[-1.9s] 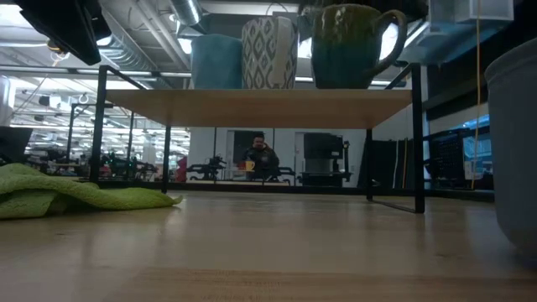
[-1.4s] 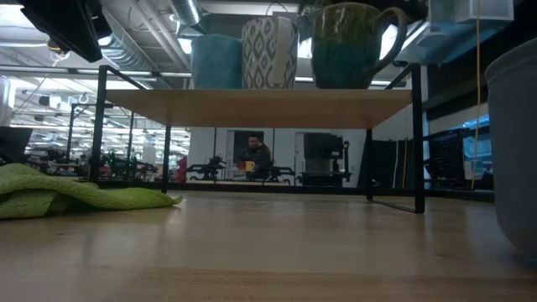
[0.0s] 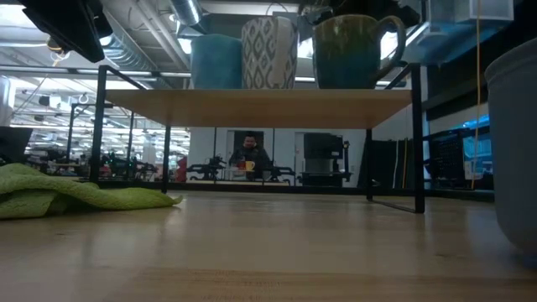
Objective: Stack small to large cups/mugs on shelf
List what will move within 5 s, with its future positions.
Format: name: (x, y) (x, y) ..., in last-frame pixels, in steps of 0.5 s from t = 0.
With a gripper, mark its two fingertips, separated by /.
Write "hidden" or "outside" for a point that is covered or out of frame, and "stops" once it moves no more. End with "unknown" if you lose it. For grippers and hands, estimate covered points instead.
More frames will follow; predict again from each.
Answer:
gray ribbed mug: (520, 149) (520, 149) (520, 149) (520, 149) (520, 149) (521, 149) (521, 148) (508, 144) (494, 142) (453, 146) (445, 147)
robot's left gripper: (97, 58)/(91, 50) (97, 59)/(91, 51) (93, 71)/(87, 65) (124, 56)/(119, 49) (92, 40)/(82, 31) (87, 43)/(76, 33) (86, 50)/(76, 42) (88, 48)/(79, 39) (83, 47)/(73, 38) (73, 44)/(63, 35) (67, 41)/(55, 30)
robot's right gripper: (364, 42)/(371, 46) (353, 23)/(360, 28) outside outside outside outside outside outside outside outside outside

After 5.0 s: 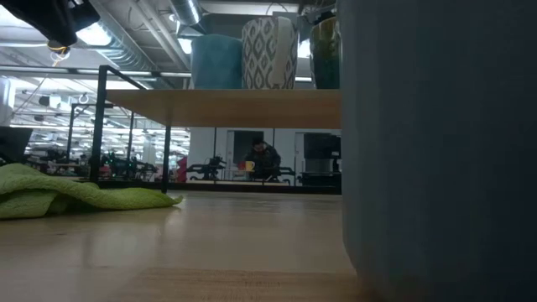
gray ribbed mug: (445, 147) (421, 149) (334, 151) (164, 63) (159, 92) (160, 119) (161, 145) (150, 150) (150, 151) (158, 152) (159, 152)
robot's left gripper: (67, 41)/(55, 30) (56, 35)/(43, 24) (36, 29)/(20, 16) (28, 25)/(11, 11) (28, 27)/(12, 13) (31, 32)/(15, 20) (38, 31)/(23, 19) (68, 15)/(45, 5) (106, 58)/(79, 54) (126, 65)/(102, 64) (109, 72)/(82, 70)
robot's right gripper: outside outside (385, 26)/(396, 45) (247, 46)/(252, 52) (223, 53)/(231, 64) (190, 18)/(203, 37) (191, 28)/(209, 54) outside outside outside outside

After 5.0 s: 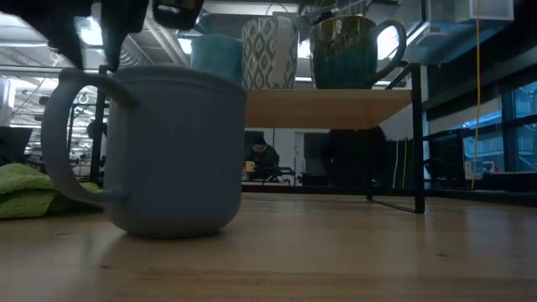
gray ribbed mug: (159, 152) (200, 154) (200, 154) (195, 154) (190, 148) (133, 86) (76, 23) (114, 19) (145, 20) (149, 36) (152, 48)
robot's left gripper: (109, 72)/(82, 70) (158, 63)/(136, 63) (161, 84)/(140, 85) (155, 110)/(133, 111) (142, 131)/(136, 132) (99, 62)/(97, 61) outside outside outside (128, 21)/(128, 21) (133, 34)/(133, 34)

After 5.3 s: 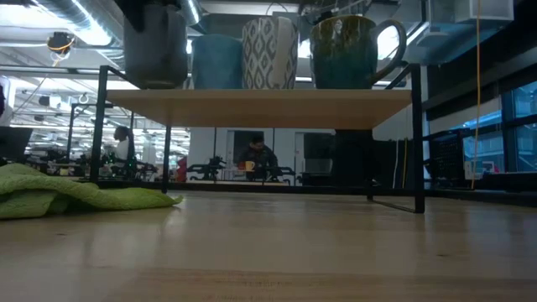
robot's left gripper: (141, 30)/(140, 30) (135, 43)/(135, 43) (140, 43)/(136, 39) (144, 38)/(138, 33) outside outside outside outside outside outside outside

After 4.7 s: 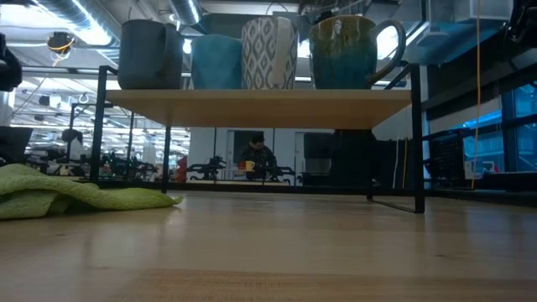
robot's right gripper: outside outside/(504, 7) (502, 54)/(493, 64) (521, 1)/(509, 19) outside outside outside outside outside (429, 19)/(427, 28) (422, 71)/(421, 78)

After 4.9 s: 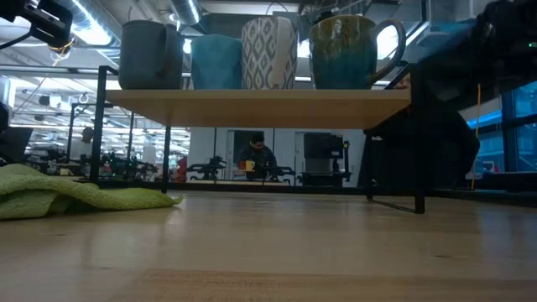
robot's right gripper: (421, 58)/(420, 65) (423, 60)/(422, 67) (425, 81)/(425, 87) (425, 34)/(423, 43) outside outside outside outside/(364, 1) (340, 18)/(346, 22) (350, 14)/(356, 19) (356, 23)/(361, 27)

